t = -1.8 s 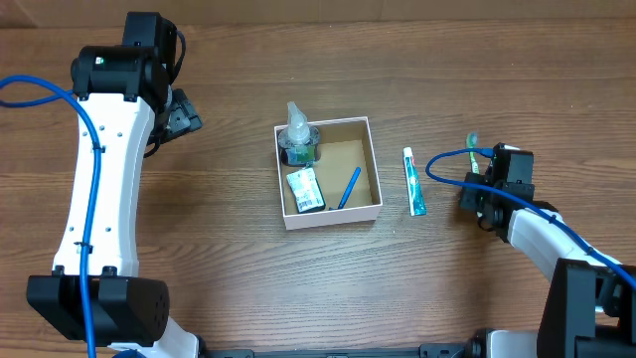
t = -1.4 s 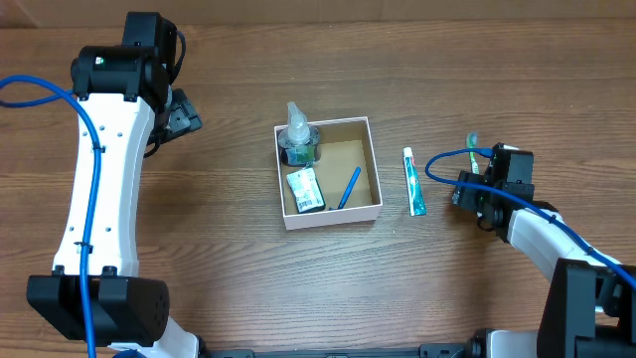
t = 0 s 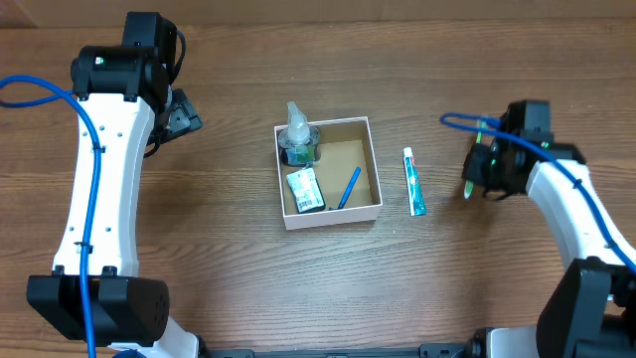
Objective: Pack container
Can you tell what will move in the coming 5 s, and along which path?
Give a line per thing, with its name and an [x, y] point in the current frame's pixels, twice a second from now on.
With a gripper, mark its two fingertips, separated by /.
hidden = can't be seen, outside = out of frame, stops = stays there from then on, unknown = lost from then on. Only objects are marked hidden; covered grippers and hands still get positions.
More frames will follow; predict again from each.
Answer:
green toothbrush: [474, 158] [412, 151] [362, 148] [363, 159] [353, 163] [347, 167] stops
robot's right gripper: [471, 168]/[473, 169] [404, 145]/[406, 145] [366, 167]/[368, 167] [365, 174]/[368, 174] [358, 176]/[361, 175] [346, 177]/[363, 175] [366, 173]/[387, 171] [396, 172]/[430, 172] [403, 172]/[435, 176] stops

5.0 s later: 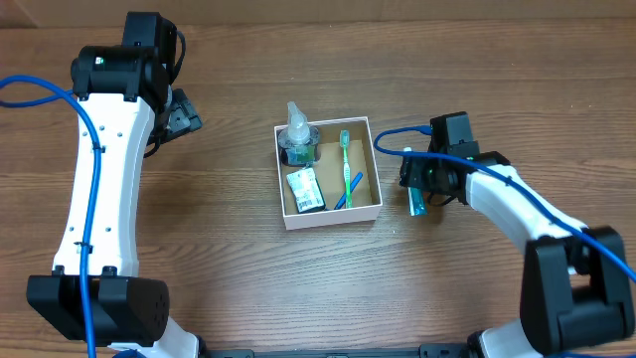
teal toothpaste tube: [414, 182] [413, 181] [427, 169] [408, 164] [340, 168] [339, 174] stops
robot's right gripper: [403, 172]/[432, 177] [412, 177]/[420, 179] [435, 186]/[440, 187] [408, 149]/[414, 149] [339, 165]/[348, 164] [332, 171]/[347, 169] [383, 149]/[430, 150] [462, 232]/[516, 221] [495, 295]/[544, 277] [511, 323]/[559, 299] [510, 336]/[558, 312]

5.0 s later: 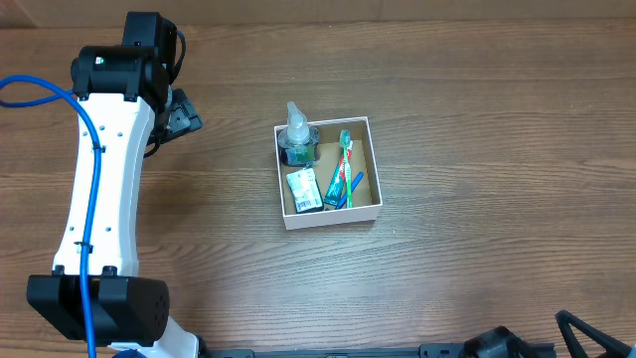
robot's left gripper: [122, 152]/[176, 128] [122, 152]/[176, 128] [122, 152]/[176, 128] [122, 152]/[176, 128] [122, 152]/[176, 128] [122, 152]/[176, 128] [122, 152]/[176, 128] [122, 152]/[176, 128] [122, 152]/[176, 128] [124, 151]/[179, 127] [62, 184]/[128, 140]
robot's right gripper: [510, 336]/[558, 312] [506, 340]/[553, 319] [541, 285]/[593, 274] [501, 204]/[562, 193] [476, 196]/[533, 186] [456, 195]/[508, 189] [443, 203]/[492, 200] stops

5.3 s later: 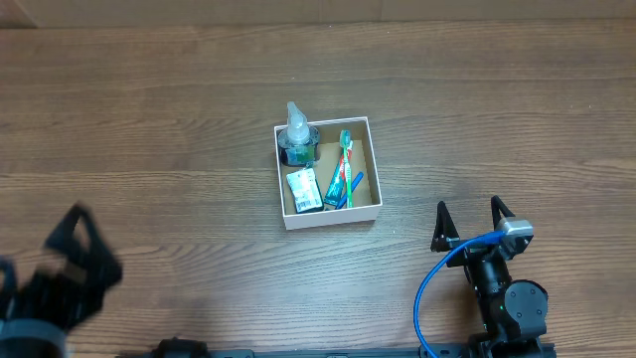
robot's left gripper: [13, 254]/[81, 205] outside outside outside outside [52, 317]/[109, 315] [161, 204]/[216, 218] [191, 198]/[249, 221] [201, 200]/[254, 223] [202, 204]/[253, 227] [174, 206]/[230, 214]

